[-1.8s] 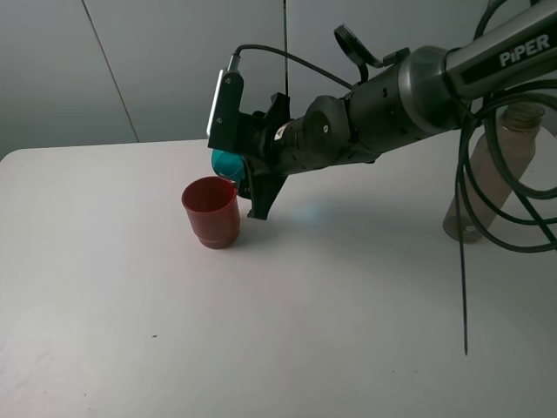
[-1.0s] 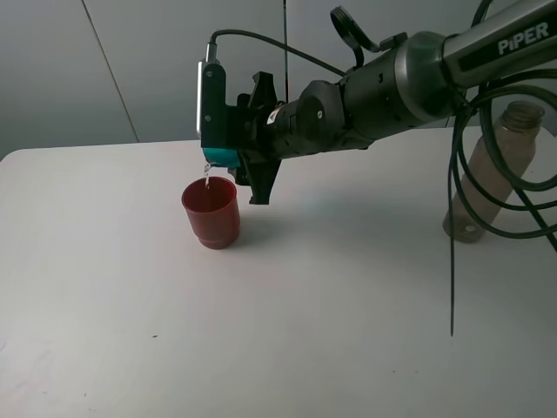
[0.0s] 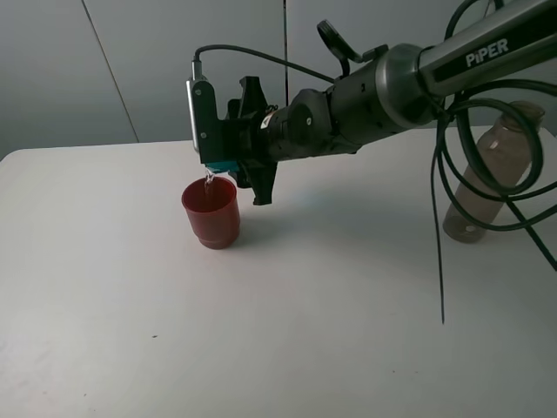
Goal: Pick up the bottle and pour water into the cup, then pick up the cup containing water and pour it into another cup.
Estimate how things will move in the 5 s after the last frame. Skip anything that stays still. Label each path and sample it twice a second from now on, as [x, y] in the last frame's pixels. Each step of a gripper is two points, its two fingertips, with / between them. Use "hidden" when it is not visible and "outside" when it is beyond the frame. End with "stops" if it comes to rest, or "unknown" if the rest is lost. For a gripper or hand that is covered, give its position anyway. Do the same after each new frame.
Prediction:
teal translucent cup: [226, 148] [225, 143] [224, 139] [222, 134] [221, 128] [219, 124] [219, 129] [216, 132] [229, 136] [266, 128] [304, 120]
black robot gripper: [231, 170]/[225, 125] [233, 165]/[222, 119] [235, 159]/[220, 114] [237, 153]/[217, 108] [237, 145]/[213, 101] [237, 138]/[210, 97] [239, 142]/[208, 101] [235, 147]/[203, 105] [236, 158]/[222, 115] [259, 145]/[273, 116] [283, 132]/[324, 117]

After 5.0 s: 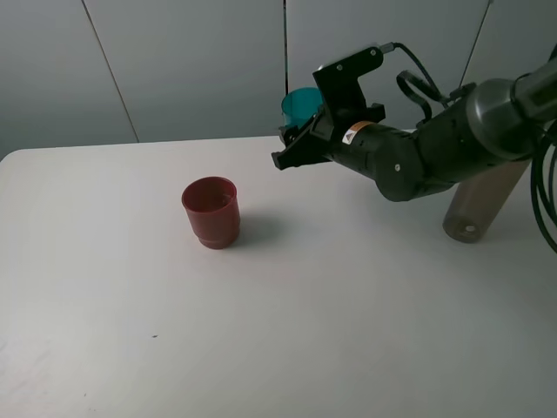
teal translucent cup: [304, 120] [305, 171] [306, 179] [307, 186] [314, 186] stops
black robot gripper: [283, 132]/[324, 117] [285, 178]/[325, 164] [285, 185]/[326, 171] [284, 187]/[328, 170] [277, 157]/[338, 139] [331, 199]/[403, 189] outside outside outside outside outside

